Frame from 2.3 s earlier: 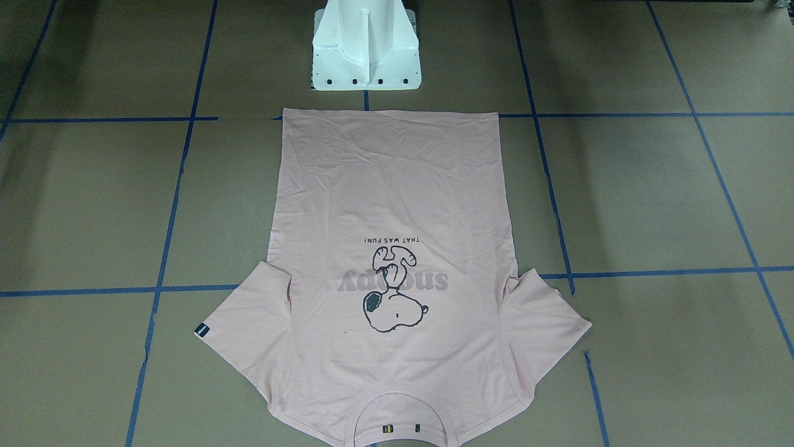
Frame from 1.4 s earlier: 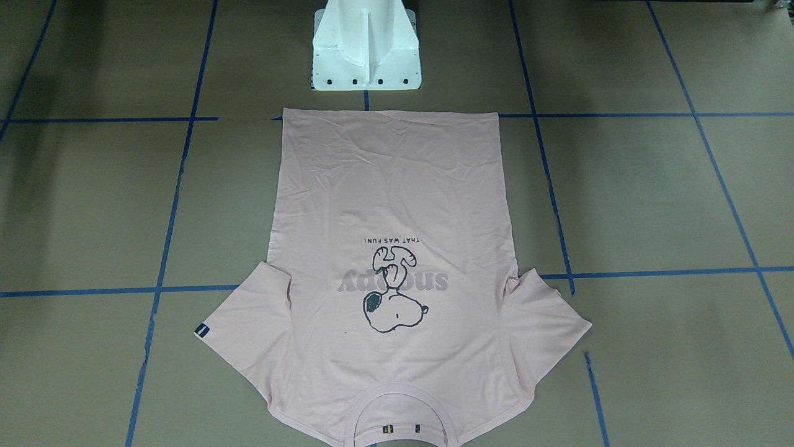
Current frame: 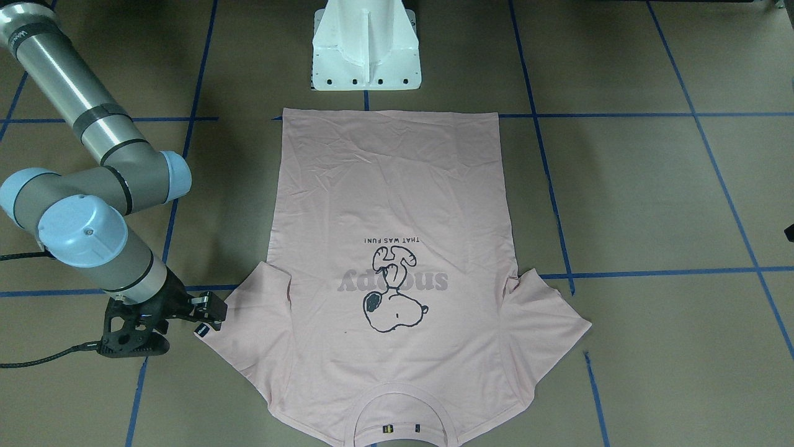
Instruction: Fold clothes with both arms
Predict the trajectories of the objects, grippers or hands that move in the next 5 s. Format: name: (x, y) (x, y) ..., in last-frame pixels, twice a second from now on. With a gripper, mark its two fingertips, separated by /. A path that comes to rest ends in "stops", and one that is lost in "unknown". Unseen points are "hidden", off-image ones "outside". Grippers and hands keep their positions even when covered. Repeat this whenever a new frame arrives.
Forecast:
robot's left gripper: outside/(790, 238) outside/(789, 239) outside/(789, 238) outside/(789, 238) outside/(789, 237) outside/(789, 237) outside/(789, 236) outside/(790, 238) outside/(746, 248) (657, 295)/(608, 296) (614, 321)/(570, 326)
robot's right gripper: (218, 332)/(168, 336) (226, 329)/(177, 332) (232, 336)/(184, 339) (226, 339)/(189, 342) (213, 341)/(212, 341) (254, 325)/(252, 326) (317, 328)/(316, 328) (350, 336)/(343, 338) (367, 326)/(330, 335) (335, 288)/(285, 292) (298, 275)/(245, 275)

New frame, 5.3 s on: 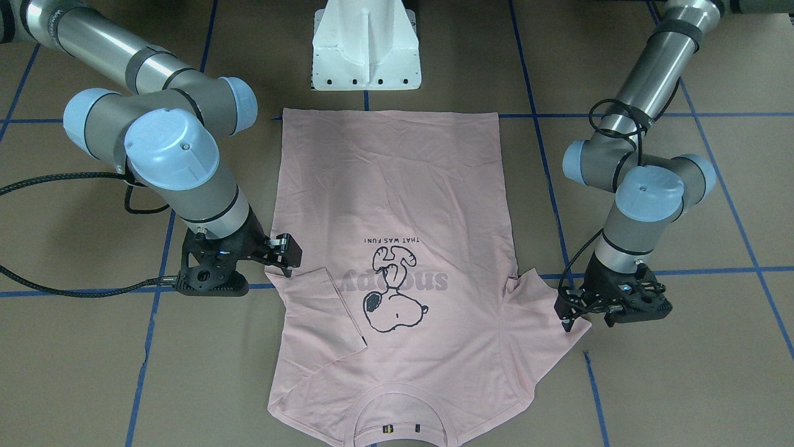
robot's left gripper: (606, 325)/(566, 329) (605, 325)/(570, 329) (590, 328)/(581, 329) (579, 326)/(579, 326) (531, 317)/(531, 317) (435, 332)/(435, 332) (426, 331)/(417, 333) (443, 303)/(401, 309) (492, 237)/(450, 239) (550, 190)/(506, 188) (557, 186)/(513, 183)
robot's right gripper: (291, 276)/(238, 275) (290, 276)/(237, 276) (289, 277)/(236, 277) (286, 277)/(233, 277) (282, 278)/(230, 278) (278, 278)/(225, 278) (278, 278)/(226, 277) (283, 266)/(233, 266) (290, 201)/(246, 200) (298, 132)/(259, 130) (302, 115)/(265, 113)

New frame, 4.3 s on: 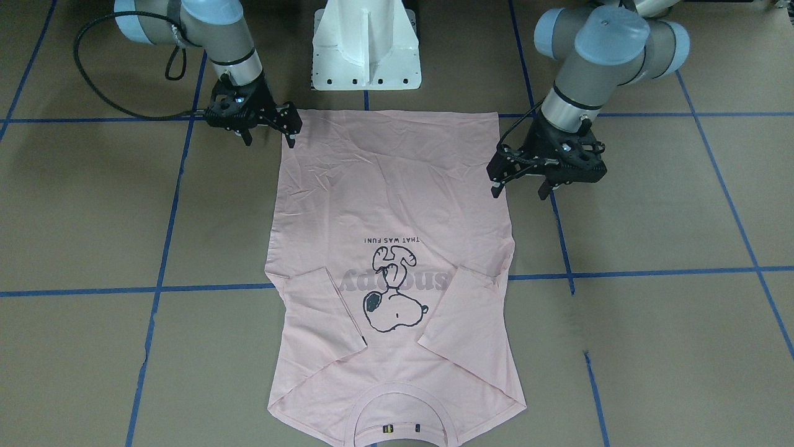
robot's left gripper: (537, 200)/(493, 198) (556, 186)/(513, 183) (557, 186)/(514, 183) (558, 186)/(514, 183) (558, 185)/(514, 182) (558, 185)/(515, 182) (556, 184)/(513, 182) (554, 184)/(511, 181) (546, 167)/(507, 171) (511, 118)/(480, 128) (503, 110)/(474, 122)
robot's right gripper: (293, 150)/(253, 149) (302, 118)/(265, 115) (301, 112)/(265, 109) (297, 114)/(272, 112) (295, 117)/(273, 115) (296, 117)/(276, 115) (294, 117)/(284, 116) (292, 117)/(291, 117) stops

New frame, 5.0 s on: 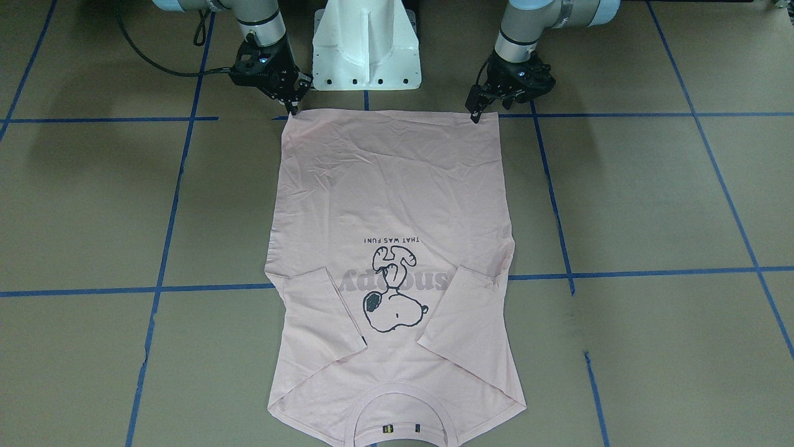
pink Snoopy T-shirt: (393, 279) (393, 279) (393, 279) (393, 278) (393, 271) (392, 263) (390, 241) (386, 204) (386, 218) (388, 233) (392, 247)
robot's left gripper: (504, 111)/(475, 123) (509, 115)/(481, 129) (509, 117)/(481, 130) (502, 122)/(488, 129) (494, 125)/(493, 125) (490, 110)/(489, 110) (485, 72)/(485, 72) (483, 36)/(482, 36) (490, 61)/(489, 61) (505, 140)/(504, 140) (528, 221)/(527, 221)
robot's right gripper: (296, 116)/(295, 116) (295, 117)/(295, 117) (295, 117)/(294, 117) (295, 118)/(294, 118) (294, 118)/(293, 118) (288, 112)/(288, 112) (279, 66)/(278, 66) (266, 18)/(265, 18) (271, 67)/(270, 67) (262, 162)/(261, 162) (267, 258)/(265, 259)

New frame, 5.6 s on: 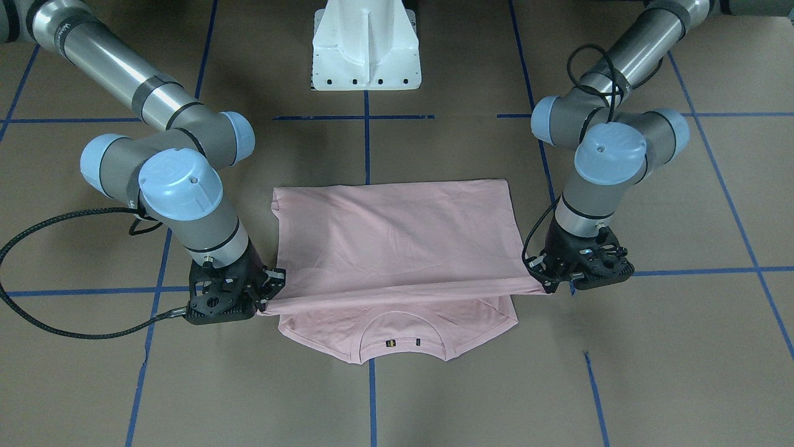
pink Snoopy T-shirt: (397, 266) (397, 267) (397, 268) (397, 268) (397, 268) (397, 268) (397, 268) (397, 268) (397, 268) (372, 249) (345, 229)
robot's left gripper: (548, 291)/(547, 291) (546, 300)/(545, 300) (541, 305)/(541, 305) (539, 306)/(536, 306) (550, 301)/(521, 307) (554, 285)/(508, 291) (547, 272)/(502, 279) (538, 267)/(494, 274) stops
robot's right gripper: (264, 312)/(263, 313) (264, 336)/(263, 336) (269, 339)/(268, 339) (276, 335)/(272, 336) (291, 319)/(255, 323) (291, 245)/(246, 244) (305, 214)/(263, 211) (301, 210)/(262, 206) (293, 209)/(274, 208) (283, 205)/(282, 205) (249, 170)/(248, 170)

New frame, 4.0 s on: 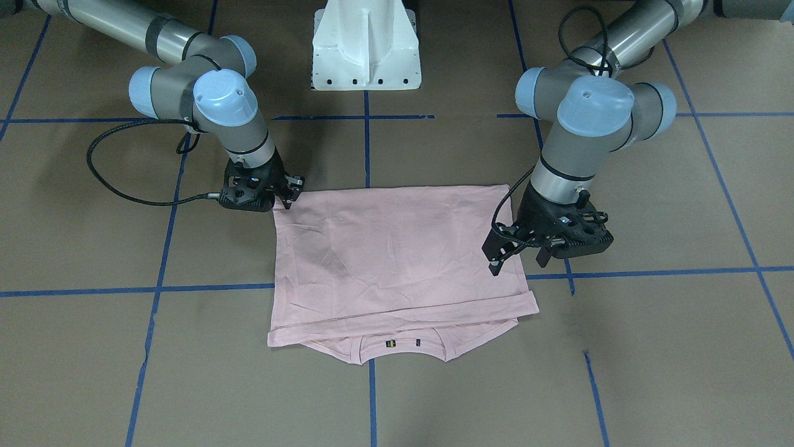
pink Snoopy T-shirt: (397, 268) (370, 248) (343, 227) (325, 208) (310, 189) (301, 178) (301, 178) (301, 178) (301, 178) (308, 183) (322, 194)
robot's left gripper: (538, 266)/(494, 273) (538, 266)/(494, 273) (533, 264)/(489, 270) (523, 256)/(478, 260) (494, 232)/(452, 235) (454, 155)/(421, 167) (440, 136)/(411, 152) (443, 144)/(416, 159) (441, 147)/(419, 160) (430, 155)/(429, 155) (449, 190)/(449, 190)
robot's right gripper: (292, 209)/(276, 208) (282, 204)/(281, 204) (248, 166)/(247, 166) (240, 97)/(239, 97) (263, 80)/(239, 77) (276, 107)/(237, 106) (275, 120)/(234, 122) stops

